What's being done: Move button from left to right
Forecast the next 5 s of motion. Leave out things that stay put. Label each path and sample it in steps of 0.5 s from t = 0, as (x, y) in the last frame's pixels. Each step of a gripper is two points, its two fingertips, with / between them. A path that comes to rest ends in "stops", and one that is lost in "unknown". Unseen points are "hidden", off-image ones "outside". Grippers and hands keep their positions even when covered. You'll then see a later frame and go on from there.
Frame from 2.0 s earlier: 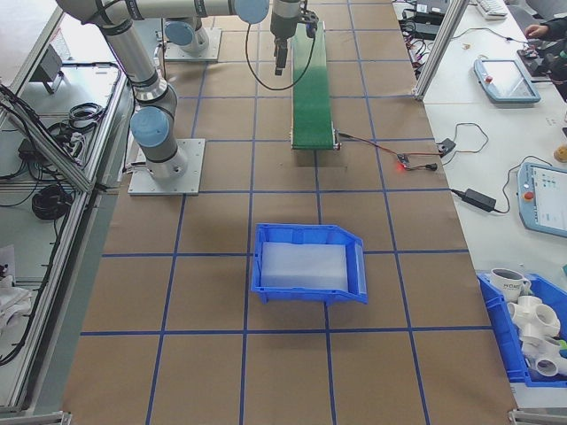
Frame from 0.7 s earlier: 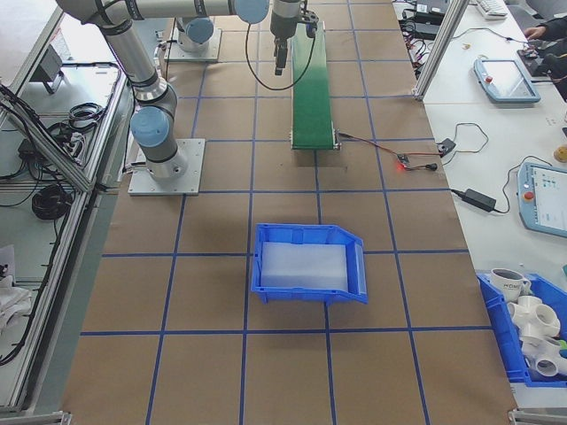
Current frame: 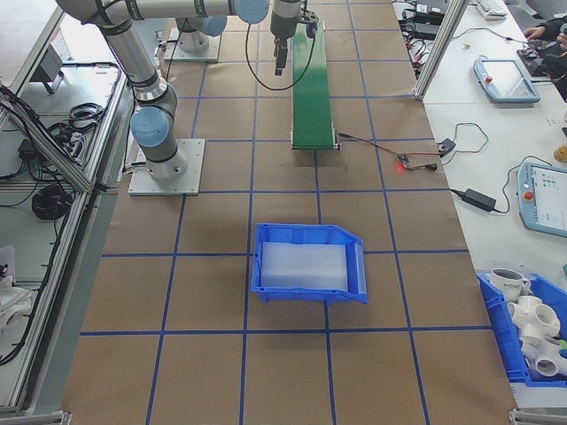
robot's right gripper: (278, 59)/(279, 76) (278, 59)/(279, 76) (280, 60)/(281, 77) (281, 61)/(281, 78) (285, 62)/(286, 79) (306, 74)/(308, 91) (318, 88)/(319, 105) (321, 99)/(322, 115) (322, 104)/(324, 120) (320, 102)/(320, 120) (316, 100)/(316, 120)

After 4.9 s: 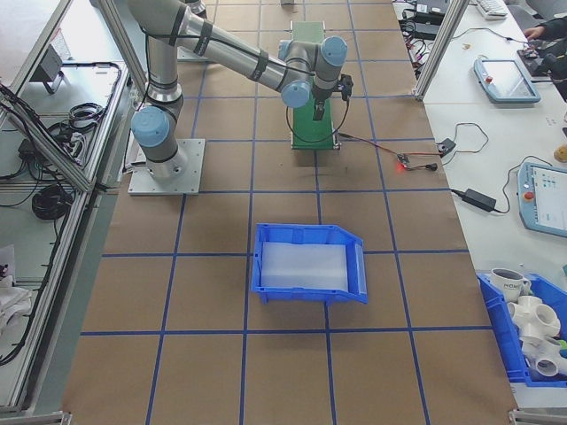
green push button: hidden hidden hidden (307, 18) (307, 21) (307, 24) (307, 28) (307, 33) (307, 37) hidden hidden
robot's left gripper: outside (303, 5)/(303, 5) (310, 14)/(310, 14) (309, 18)/(309, 18) (308, 21)/(309, 21) (304, 22)/(314, 23) (301, 22)/(316, 24) (301, 22)/(316, 23) (296, 12)/(313, 18) outside outside

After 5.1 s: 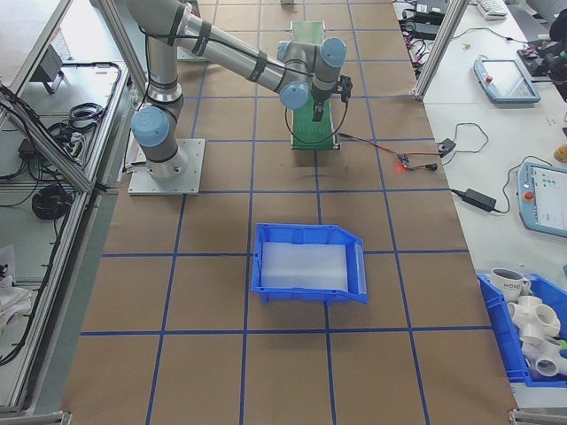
green push button: hidden hidden hidden hidden (311, 111) (314, 118) (312, 140) (306, 174) (306, 232) (308, 257) (310, 262)
robot's right gripper: (316, 101)/(315, 121) (317, 96)/(314, 117) (313, 82)/(309, 101) (311, 79)/(307, 96) (312, 107)/(312, 108) (313, 117)/(313, 117) (315, 136)/(315, 136) (306, 180)/(306, 180) (303, 244)/(303, 244) (306, 265)/(315, 269) (300, 261)/(328, 270)

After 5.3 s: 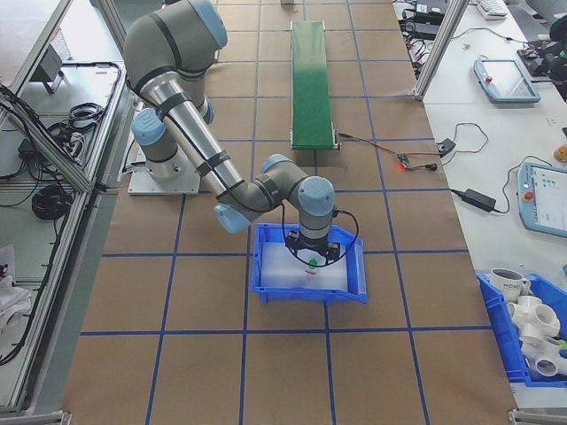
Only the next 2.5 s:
robot's right gripper: (297, 252)/(326, 261) (282, 198)/(309, 213) (292, 134)/(312, 152) (299, 76)/(310, 93) (293, 51)/(298, 67) (292, 50)/(297, 66)

